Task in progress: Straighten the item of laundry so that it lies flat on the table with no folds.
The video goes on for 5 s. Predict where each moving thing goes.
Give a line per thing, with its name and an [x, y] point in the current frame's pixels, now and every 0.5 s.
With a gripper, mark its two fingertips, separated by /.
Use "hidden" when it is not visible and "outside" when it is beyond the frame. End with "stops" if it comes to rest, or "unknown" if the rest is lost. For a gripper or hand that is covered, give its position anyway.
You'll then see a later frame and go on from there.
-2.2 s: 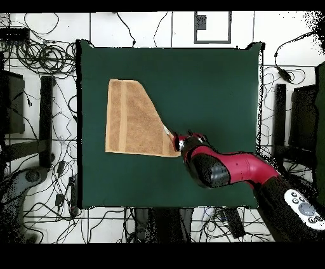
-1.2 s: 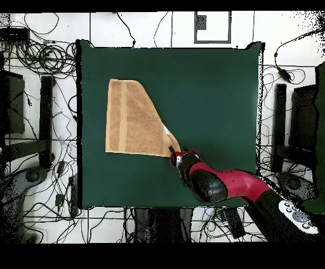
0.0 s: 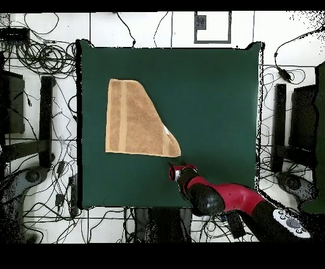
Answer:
gripper: [171, 161]/[180, 161] [173, 165]/[182, 165] [178, 163]/[187, 162] [180, 161]/[189, 161] [183, 155]/[192, 156] [191, 146]/[202, 148] [205, 132]/[217, 135] [179, 110]/[191, 111] [165, 97]/[178, 97] [176, 111]/[189, 111] [173, 122]/[186, 122]

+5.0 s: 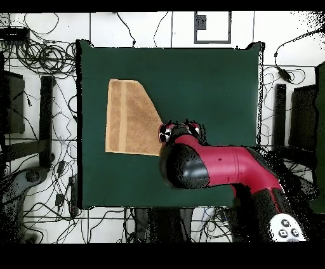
gripper: [174, 121]/[187, 121] [152, 133]/[164, 133] [175, 127]/[187, 129] [214, 108]/[225, 112] [202, 98]/[212, 101] [181, 91]/[191, 94] [169, 87]/[179, 89] [155, 82]/[165, 84] [149, 74]/[159, 76] [148, 71]/[158, 73] [148, 69]/[158, 71]

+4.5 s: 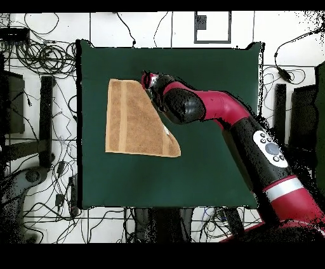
gripper: [148, 71]/[158, 73] [148, 69]/[158, 71] [142, 63]/[151, 65] [137, 61]/[147, 62] [141, 65]/[151, 66] [147, 74]/[156, 75] [152, 78]/[162, 77] [152, 78]/[161, 77] [147, 83]/[156, 82] [137, 92]/[146, 91] [132, 94]/[141, 93]

